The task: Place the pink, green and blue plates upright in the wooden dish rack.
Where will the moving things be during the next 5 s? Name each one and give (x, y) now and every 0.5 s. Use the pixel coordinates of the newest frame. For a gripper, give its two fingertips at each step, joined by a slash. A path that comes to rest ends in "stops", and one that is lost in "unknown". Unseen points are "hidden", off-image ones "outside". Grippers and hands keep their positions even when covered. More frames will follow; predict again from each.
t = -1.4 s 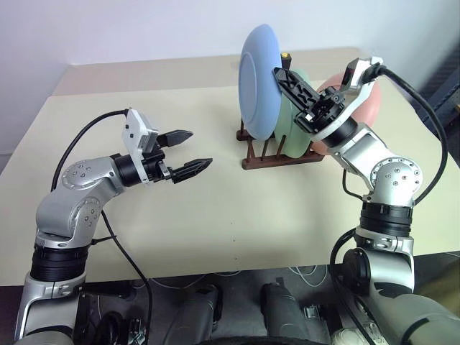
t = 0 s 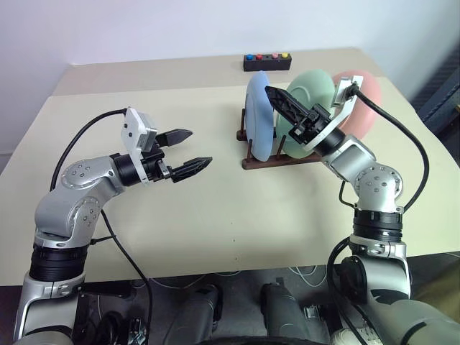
green plate: (305, 114) (310, 119) (310, 119) (310, 119) (310, 119) (303, 115) (297, 114) stops
pink plate: (345, 113) (345, 113) (345, 113) (345, 113) (345, 113) (345, 113) (345, 113) (345, 113) (345, 113) (343, 112) (334, 111)
left gripper: (193, 132)/(212, 158) (194, 131)/(213, 157) (204, 134)/(221, 162) (214, 140)/(228, 167) (213, 139)/(227, 167) (212, 139)/(226, 167) (211, 137)/(226, 165) (211, 137)/(226, 163) stops
right gripper: (267, 90)/(265, 87) (293, 40)/(288, 37) (359, 105)/(355, 108) (344, 145)/(341, 148) (338, 135)/(335, 139) (330, 109)/(328, 113) (321, 105)/(318, 109) (368, 73)/(364, 76) (423, 62)/(419, 65) (387, 86)/(385, 89) (363, 91)/(360, 95)

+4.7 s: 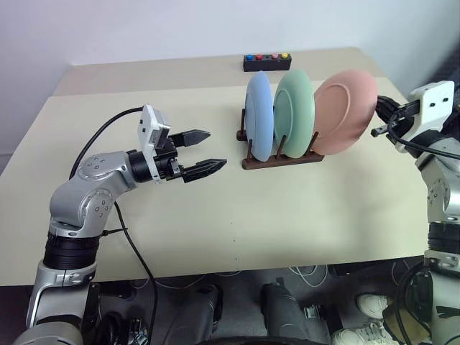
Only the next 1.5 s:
pink plate: (342, 112) (331, 111) stops
left gripper: (211, 134)/(227, 161) (210, 133)/(226, 160) (199, 136)/(213, 163) (169, 151)/(177, 180)
right gripper: (373, 96)/(371, 99) (368, 81)/(365, 85) (388, 61)/(382, 71) (321, 126)/(313, 159)

